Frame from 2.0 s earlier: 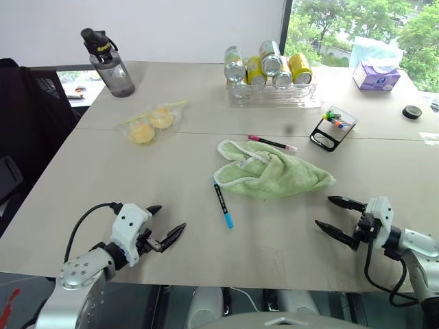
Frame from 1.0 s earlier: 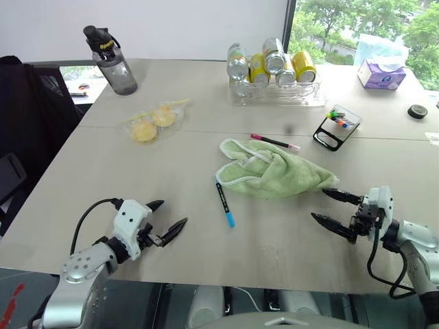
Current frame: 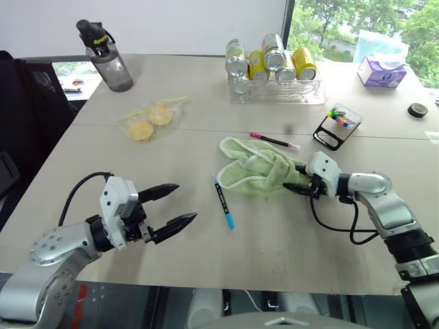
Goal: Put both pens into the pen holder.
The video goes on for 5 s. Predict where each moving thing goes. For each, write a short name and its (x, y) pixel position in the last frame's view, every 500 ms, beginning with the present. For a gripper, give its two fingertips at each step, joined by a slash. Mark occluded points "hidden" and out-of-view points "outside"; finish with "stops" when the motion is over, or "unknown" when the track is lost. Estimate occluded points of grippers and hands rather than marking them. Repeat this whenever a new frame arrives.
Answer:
green towel: (268, 169) (296, 145) (348, 142) (371, 161) (394, 180) stops
black pen with blue cap: (224, 202) (224, 202) (224, 202) (224, 202) (224, 202) (224, 202) (223, 202) (216, 202) (207, 200) (216, 195) (245, 180)
left gripper: (180, 186)/(198, 213) (185, 175)/(202, 204) (189, 170)/(206, 197) (187, 170)/(207, 193) (185, 170)/(207, 190) (187, 180)/(215, 185) (211, 187)/(235, 194) (209, 188)/(224, 190) (210, 187)/(217, 186) (223, 178)/(227, 180) (255, 162)/(259, 165)
right gripper: (292, 167)/(283, 184) (318, 148)/(319, 154) (353, 145)/(350, 155) (353, 160)/(344, 173) (353, 174)/(339, 191) (340, 188)/(330, 212) (333, 183)/(322, 210) (329, 185)/(318, 214) (322, 178)/(311, 207) (310, 168)/(299, 193) (280, 158)/(267, 165)

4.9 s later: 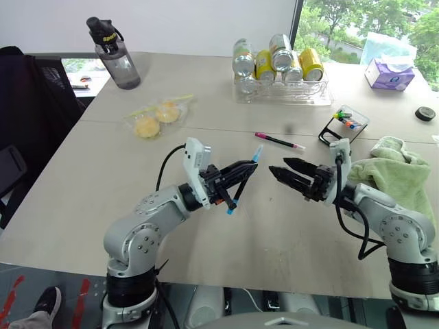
black pen with blue cap: (245, 180) (248, 183) (248, 184) (297, 129) (323, 114) (330, 115) (336, 117) (340, 120) (342, 122) (342, 122) hidden
left gripper: (254, 162)/(258, 164) (259, 165)/(262, 167) (251, 160)/(268, 173) (235, 149)/(253, 170) (246, 133)/(264, 160) (245, 131)/(264, 158) (244, 129)/(264, 156) (243, 123)/(265, 149) (242, 120)/(264, 145) (233, 132)/(252, 156) (202, 149)/(222, 170)
right gripper: (283, 159)/(269, 167) (265, 156)/(257, 158) (253, 152)/(249, 154) (289, 108)/(285, 115) (314, 97)/(310, 106) (320, 98)/(317, 107) (327, 99)/(323, 108) (336, 95)/(328, 112) (344, 80)/(326, 110) (328, 127)/(313, 152) (303, 129)/(288, 151)

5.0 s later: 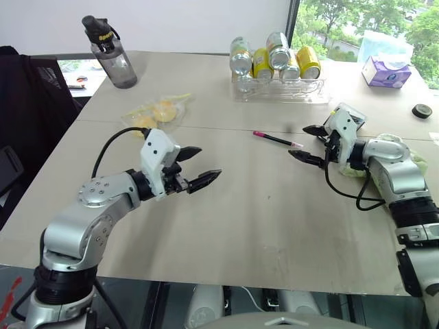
black pen with pink cap: (277, 141) (277, 141) (277, 141) (277, 141) (277, 141) (277, 141) (277, 141) (275, 141) (260, 140) (247, 149) (244, 169)
left gripper: (202, 149)/(222, 170) (221, 124)/(234, 146) (249, 124)/(260, 143) (263, 128)/(272, 143) (253, 117)/(263, 137) (192, 150)/(206, 178) (172, 160)/(192, 188) (192, 158)/(212, 180) (213, 132)/(230, 130) (237, 126)/(249, 125) (244, 143)/(248, 145)
right gripper: (303, 129)/(288, 151) (320, 145)/(306, 169) (338, 159)/(318, 181) (344, 171)/(321, 191) (342, 156)/(318, 174) (299, 131)/(281, 148) (283, 133)/(271, 144) (276, 137)/(270, 142) (261, 136)/(257, 142) (250, 148)/(246, 153) (250, 160)/(241, 180)

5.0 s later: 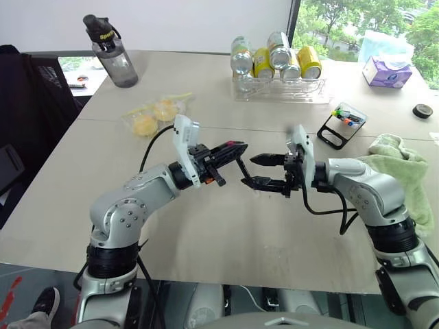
black pen with pink cap: (244, 169) (244, 176) (259, 169) (297, 144) (335, 118) (352, 114) (353, 118) (346, 124) (346, 127) (348, 128) (350, 129)
left gripper: (244, 143)/(248, 145) (252, 152)/(255, 157) (256, 151)/(261, 160) (260, 138)/(270, 155) (263, 126)/(278, 149) (264, 118)/(282, 144) (265, 117)/(283, 141) (264, 117)/(283, 141) (262, 117)/(281, 140) (242, 121)/(261, 141) (210, 160)/(230, 176)
right gripper: (250, 160)/(241, 180) (237, 169)/(232, 180) (248, 160)/(245, 167) (288, 129)/(284, 136) (328, 98)/(323, 104) (349, 92)/(343, 99) (352, 97)/(346, 104) (355, 94)/(338, 110) (361, 84)/(331, 110) (324, 151)/(306, 172) (331, 173)/(315, 194)

